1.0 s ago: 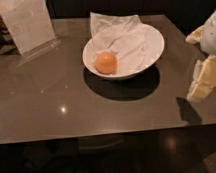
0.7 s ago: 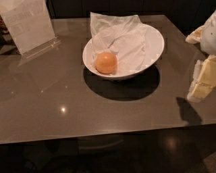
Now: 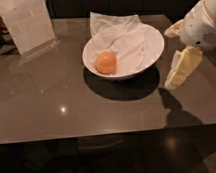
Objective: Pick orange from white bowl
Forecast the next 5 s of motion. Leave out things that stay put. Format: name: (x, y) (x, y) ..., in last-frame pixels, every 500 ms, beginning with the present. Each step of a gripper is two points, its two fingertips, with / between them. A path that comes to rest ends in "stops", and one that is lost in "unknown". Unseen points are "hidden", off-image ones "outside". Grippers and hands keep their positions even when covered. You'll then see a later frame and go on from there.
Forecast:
robot gripper: (169, 87)/(165, 34) (151, 74)/(147, 25) (142, 68)/(135, 21) (133, 66)/(130, 23) (125, 63)/(123, 28) (120, 62)/(119, 32) (117, 66)/(118, 32) (113, 69)/(115, 39) (110, 71)/(113, 44) (108, 72)/(111, 47) (106, 73)/(109, 50)

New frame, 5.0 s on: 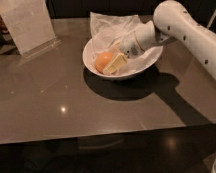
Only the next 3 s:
orange: (106, 63) (106, 63) (107, 62) (109, 59) (112, 55) (117, 51) (126, 47)
robot gripper: (106, 73)/(109, 50) (105, 73)/(108, 52) (105, 71)/(108, 53) (106, 69)/(110, 51) (109, 65)/(112, 45) (114, 63)/(118, 42) (122, 61)/(126, 36)

